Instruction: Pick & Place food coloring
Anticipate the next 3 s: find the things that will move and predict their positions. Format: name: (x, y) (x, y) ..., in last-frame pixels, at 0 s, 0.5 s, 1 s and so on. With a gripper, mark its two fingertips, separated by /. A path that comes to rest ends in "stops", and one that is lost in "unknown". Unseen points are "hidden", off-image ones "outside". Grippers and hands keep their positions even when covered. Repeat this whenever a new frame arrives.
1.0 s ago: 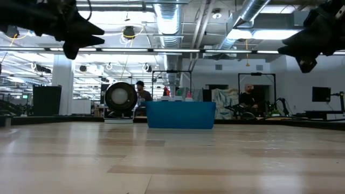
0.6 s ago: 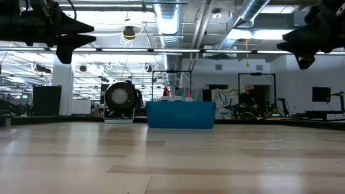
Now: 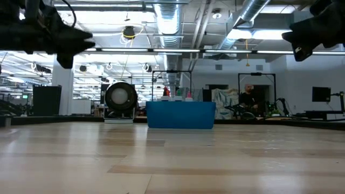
robot's left gripper: (95, 42)/(93, 35) (95, 54)/(94, 47) (95, 58)/(94, 51) stops
robot's right gripper: (288, 31)/(282, 37) (289, 39)/(283, 44) stops

